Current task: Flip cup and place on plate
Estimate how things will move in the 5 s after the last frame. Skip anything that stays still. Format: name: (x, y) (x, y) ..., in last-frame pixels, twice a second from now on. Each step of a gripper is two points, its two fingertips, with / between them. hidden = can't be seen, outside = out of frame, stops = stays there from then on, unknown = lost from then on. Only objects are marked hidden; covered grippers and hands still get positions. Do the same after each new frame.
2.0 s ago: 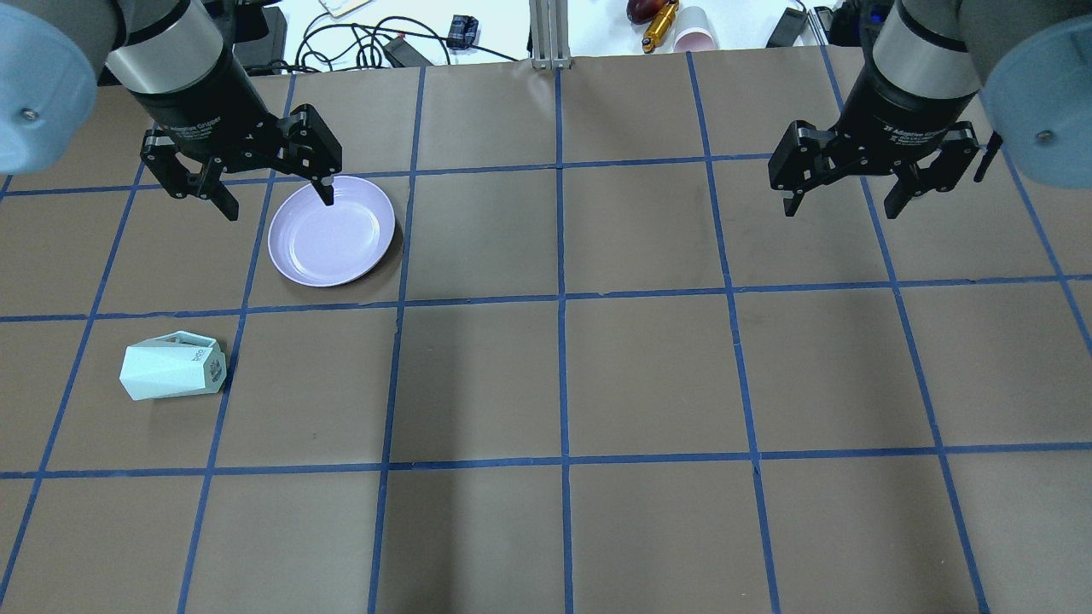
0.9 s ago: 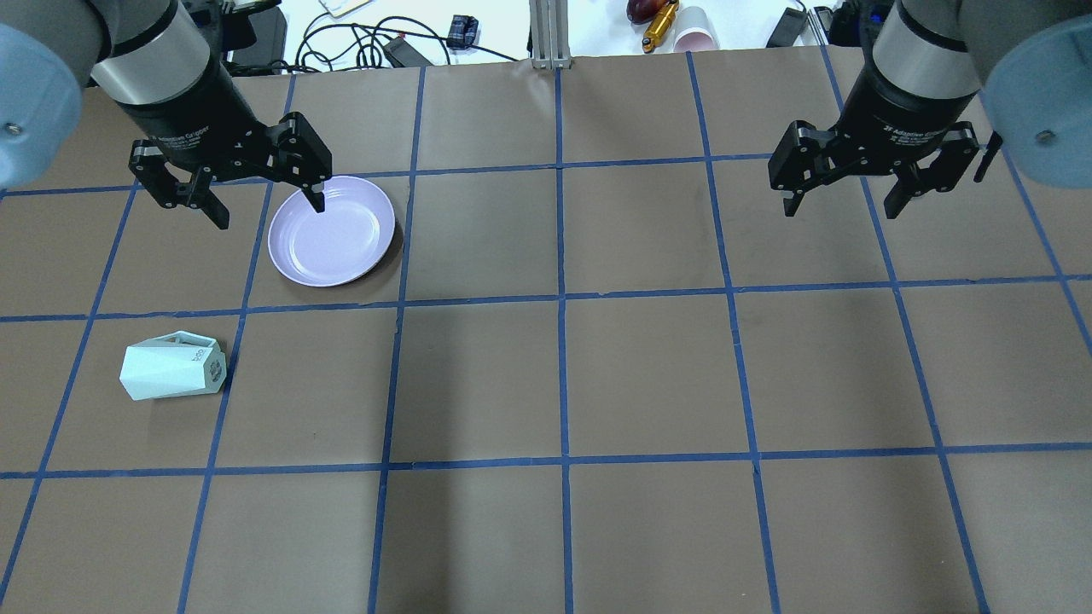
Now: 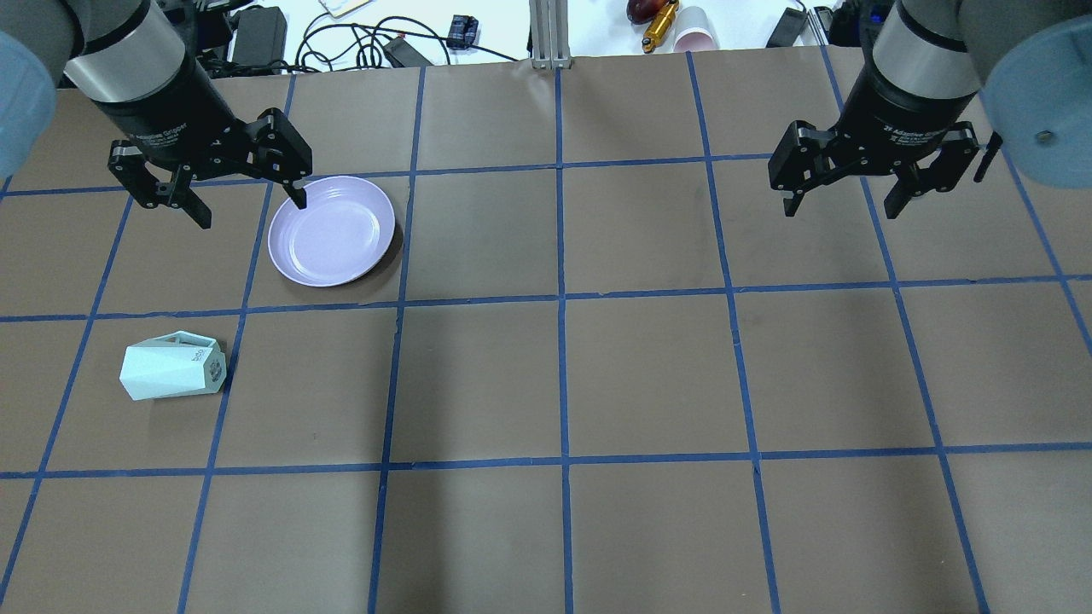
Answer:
robot's left gripper: (214, 221)/(300, 202) (154, 219)/(239, 198) (57, 236)/(139, 210) (15, 274)/(82, 250) (29, 311)/(76, 290) (54, 340)/(91, 321) (89, 356)/(119, 338) (124, 366)/(149, 345) (146, 371)/(167, 350) (164, 371)/(180, 351) (162, 359)/(171, 349)

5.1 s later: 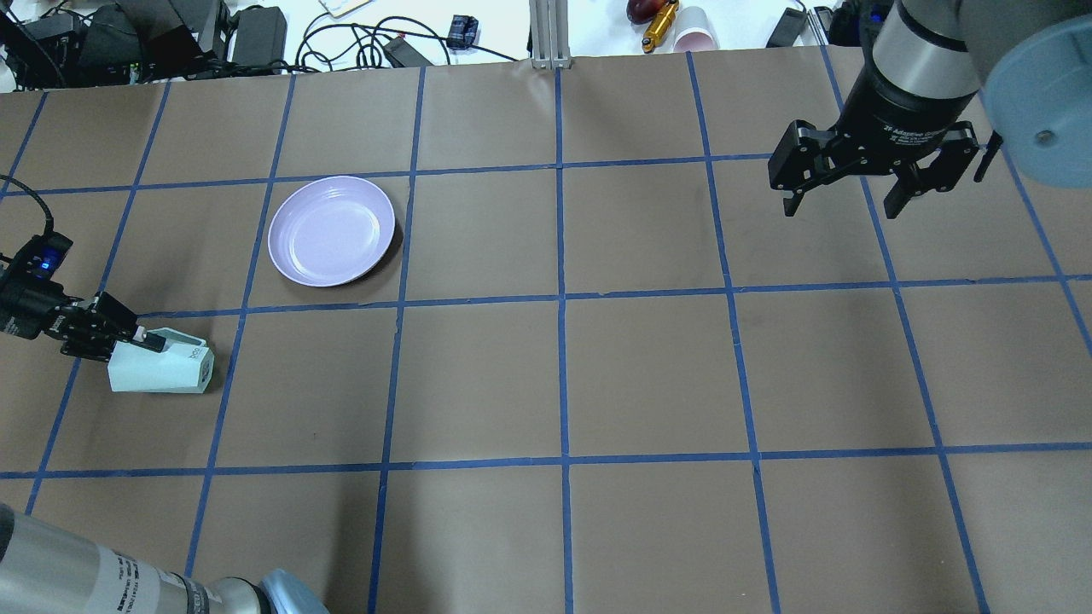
mint green faceted cup: (160, 363) (125, 339) (102, 284) (145, 233) (215, 188) (259, 196) (295, 204) (305, 213) stops
robot's left gripper: (158, 353)/(165, 345) (137, 329)/(141, 325) (106, 275)/(111, 273) (159, 206)/(166, 205) (235, 179)/(242, 179) (292, 185)/(298, 186) (316, 198)/(322, 199) (329, 206)/(335, 206) (308, 197)/(348, 203) (266, 173)/(330, 181) (223, 159)/(297, 164)

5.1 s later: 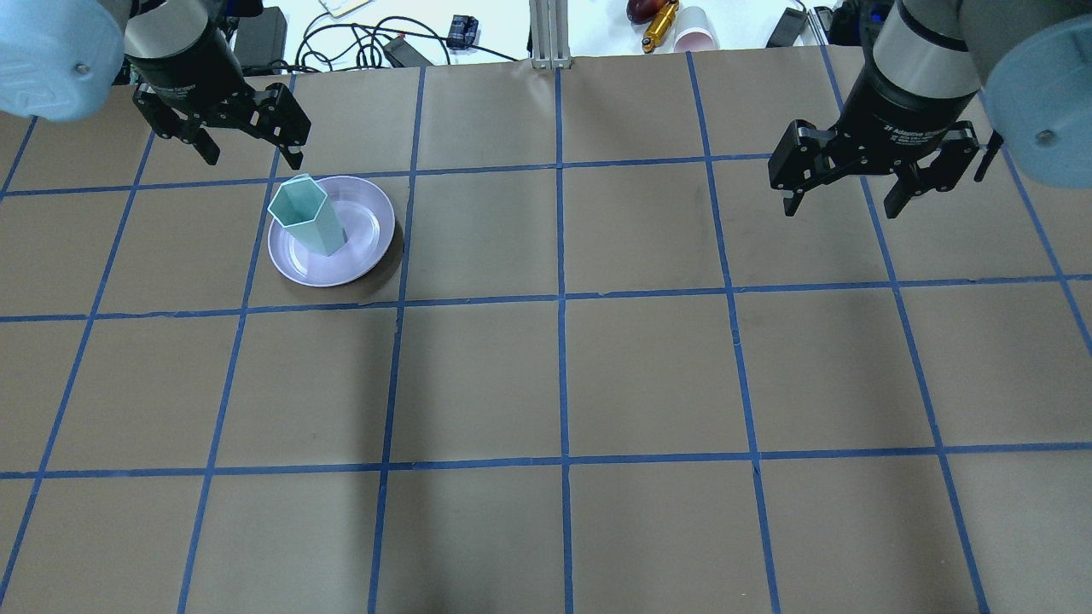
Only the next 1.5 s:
robot's left gripper: (220, 160)/(297, 164) (235, 178)/(312, 183) (225, 189)/(306, 195) (229, 194)/(310, 195)

